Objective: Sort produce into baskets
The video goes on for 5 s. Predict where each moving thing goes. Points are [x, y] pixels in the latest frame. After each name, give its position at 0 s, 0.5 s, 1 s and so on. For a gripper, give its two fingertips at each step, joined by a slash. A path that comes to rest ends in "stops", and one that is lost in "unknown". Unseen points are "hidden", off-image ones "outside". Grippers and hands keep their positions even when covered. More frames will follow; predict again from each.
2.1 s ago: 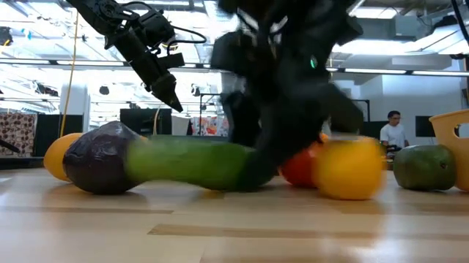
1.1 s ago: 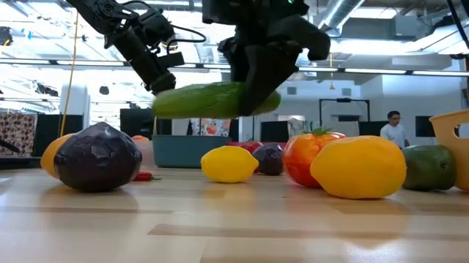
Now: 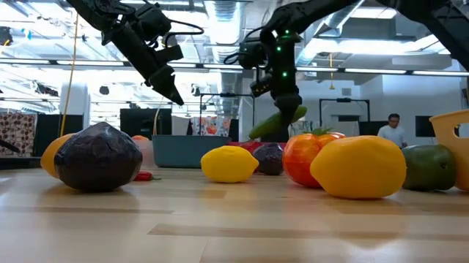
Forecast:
robot's right gripper: [287, 128]/[285, 122] [280, 128]/[279, 121] [286, 127]/[284, 119] [320, 130]/[324, 125] [353, 144]/[357, 140] [372, 138]/[376, 134] [371, 143]/[382, 141] [367, 161]/[380, 160] [369, 169]/[382, 169] [369, 175]/[381, 175] [372, 175]/[378, 175]

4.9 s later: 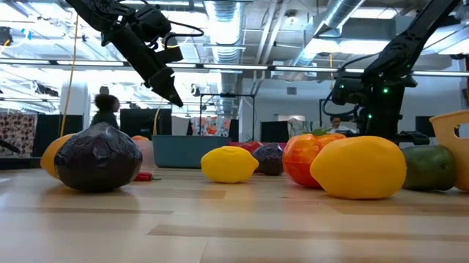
small orange chili pepper: hidden hidden [314, 124] [262, 84] [223, 93] hidden hidden hidden hidden hidden hidden
robot's left gripper: [179, 105]/[181, 106] [179, 105]/[181, 106] [179, 105]/[181, 106] [179, 104]/[181, 106] [179, 105]/[181, 106] [178, 106]/[180, 107] [185, 103]/[185, 103] [175, 107]/[168, 103] [137, 121]/[127, 116] [123, 144]/[112, 140] [121, 161]/[110, 159]
robot's right gripper: [372, 175]/[378, 175] [363, 161]/[368, 161] [314, 126]/[318, 127] [263, 88]/[266, 90] [222, 97]/[224, 100] [199, 117]/[204, 120] [201, 114]/[210, 120] [220, 90]/[228, 94] [227, 90]/[234, 94] stops

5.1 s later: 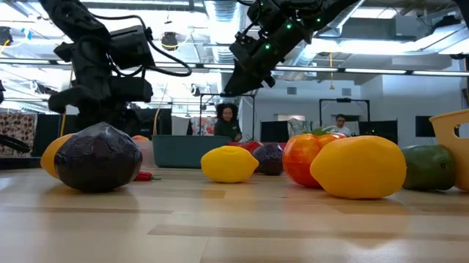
small green chili pepper: hidden hidden hidden hidden [171, 118] [186, 112] [190, 124] [191, 127] [191, 128] [191, 129] hidden
robot's left gripper: [124, 161]/[113, 161] [121, 167]/[113, 167] [118, 167]/[116, 167] [117, 167]/[117, 167] [170, 123]/[170, 123] [195, 101]/[195, 101] [197, 123]/[199, 124] [196, 122]/[199, 125] [196, 122]/[199, 125] [201, 118]/[203, 121] [206, 101]/[206, 102]
robot's right gripper: [225, 91]/[232, 95] [225, 91]/[232, 95] [225, 91]/[232, 95] [225, 91]/[232, 95] [226, 91]/[233, 95] [230, 66]/[236, 72] [228, 58]/[233, 65] [229, 58]/[234, 65] [236, 64]/[244, 76] [234, 61]/[246, 78] [233, 65]/[244, 83]

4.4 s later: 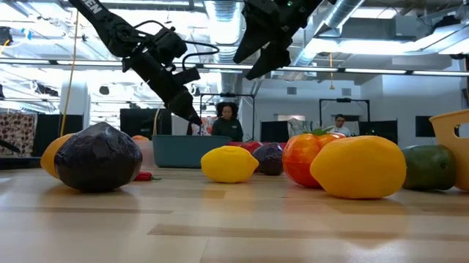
yellow lemon: [229, 164] [229, 164] [229, 164] [229, 164] [229, 164] [228, 163] [240, 134] [317, 55] [468, 10] hidden hidden
robot's left gripper: [199, 121]/[201, 124] [207, 104]/[207, 106] [201, 96]/[199, 95] [165, 69]/[161, 63] [141, 66]/[134, 57] stops
robot's right gripper: [234, 61]/[247, 79] [233, 66]/[244, 84] [238, 62]/[245, 83] [222, 83]/[228, 103] [221, 157]/[229, 158] [224, 167]/[229, 166] [238, 137]/[240, 139] [295, 45]/[293, 63] outside outside outside

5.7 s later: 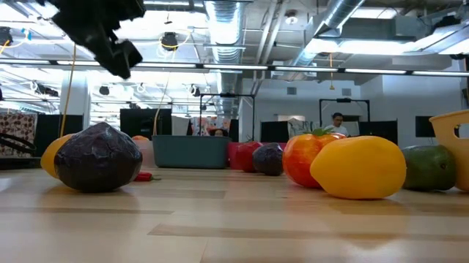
orange-yellow mango: [73, 157] [73, 157] [73, 157] [73, 157] [73, 157] [73, 157] [74, 157] [105, 113] [137, 47] [142, 30] [142, 30]
robot's left gripper: [126, 78]/[111, 62] [104, 125]/[77, 103] [92, 148]/[64, 132] [98, 148]/[76, 133] [102, 147]/[81, 135] [105, 144]/[82, 134] [90, 180]/[62, 181] [108, 149]/[86, 142] [158, 68]/[138, 49] [160, 60]/[137, 36] [159, 60]/[137, 37]

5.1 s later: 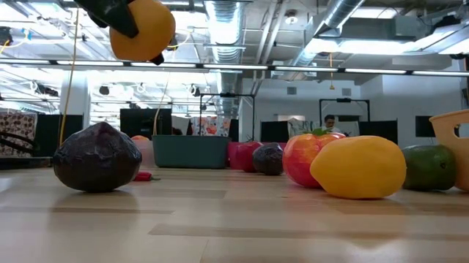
orange-yellow mango: [142, 30] [147, 19] [152, 9] [157, 0] [163, 0] [163, 0] [188, 8] [309, 25] hidden hidden hidden
robot's left gripper: [159, 60]/[137, 37] [160, 60]/[137, 36] [174, 31]/outside [186, 12]/outside [188, 3]/outside [188, 3]/outside [186, 22]/outside [176, 43]/[139, 9] [178, 45]/[142, 14] stops
robot's right gripper: outside outside outside outside outside outside outside [291, 36]/[282, 43] outside outside outside

